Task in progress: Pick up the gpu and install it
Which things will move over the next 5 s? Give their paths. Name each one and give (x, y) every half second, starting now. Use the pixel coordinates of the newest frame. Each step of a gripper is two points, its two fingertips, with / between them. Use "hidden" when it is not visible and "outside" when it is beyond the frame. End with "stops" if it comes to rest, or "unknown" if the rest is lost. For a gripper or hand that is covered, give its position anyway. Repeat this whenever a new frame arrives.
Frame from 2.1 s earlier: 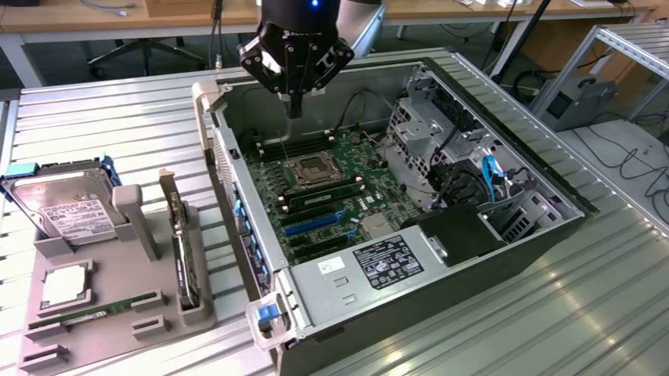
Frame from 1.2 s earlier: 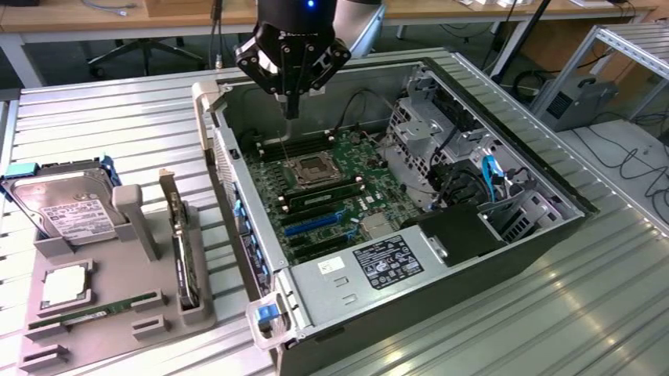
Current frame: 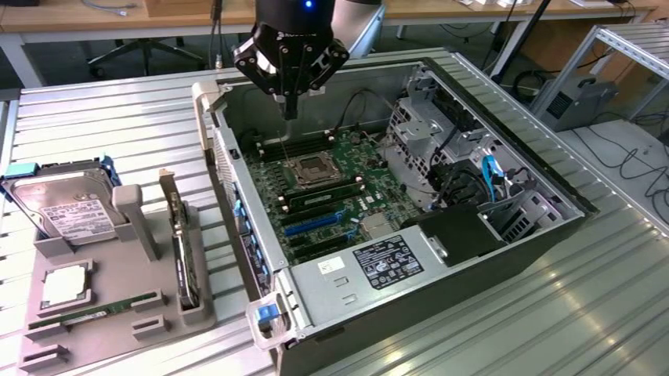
black two-finger gripper: (286, 118)/(294, 118) (284, 119)/(291, 119) (282, 119)/(289, 119) (280, 119)/(287, 119) (278, 120)/(285, 120) (276, 120)/(284, 120) (275, 120)/(282, 120) stops

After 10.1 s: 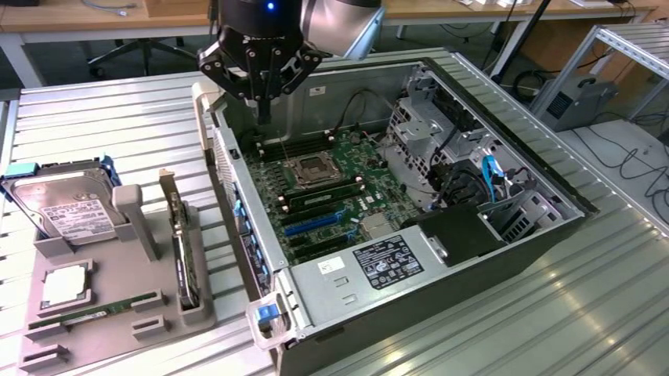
black two-finger gripper: (260, 123)/(268, 123) (259, 124)/(266, 124) (258, 124)/(265, 124) (257, 124)/(264, 124) (255, 124)/(263, 124) (254, 125)/(261, 125) (252, 126)/(260, 125) (250, 126)/(258, 125) stops

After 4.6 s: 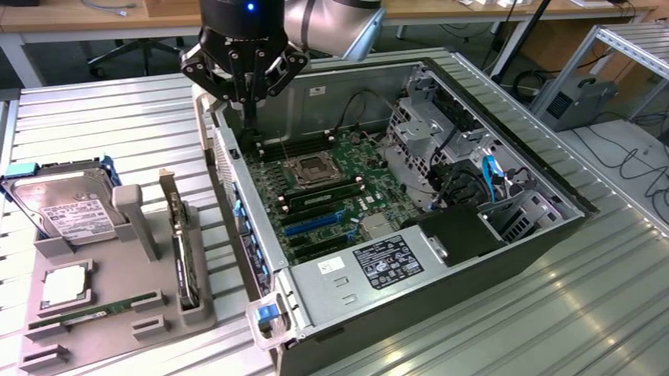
black two-finger gripper: (246, 127)/(253, 126) (245, 127)/(252, 126) (244, 128)/(251, 126) (241, 128)/(249, 127) (239, 128)/(246, 127) (236, 128)/(244, 127) (233, 128)/(240, 128) (228, 130)/(235, 129) (223, 131)/(231, 130) (218, 132)/(227, 131) (215, 132)/(224, 131)

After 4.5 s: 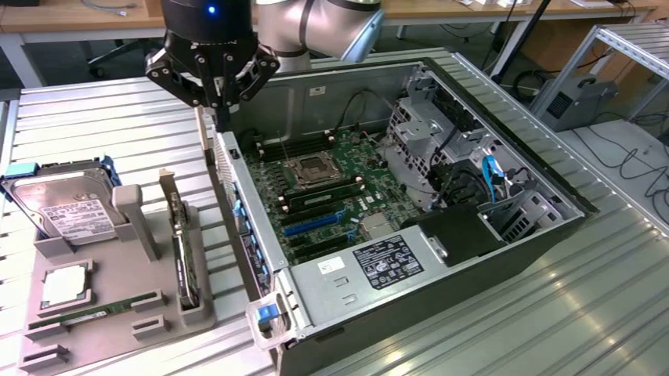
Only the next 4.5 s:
black two-finger gripper: (218, 132)/(227, 131) (215, 132)/(224, 131) (212, 133)/(220, 132) (209, 134)/(217, 133) (205, 135)/(213, 133) (201, 136)/(210, 135) (198, 136)/(206, 135) (195, 137)/(203, 136) (191, 138)/(200, 137) (188, 139)/(196, 138)

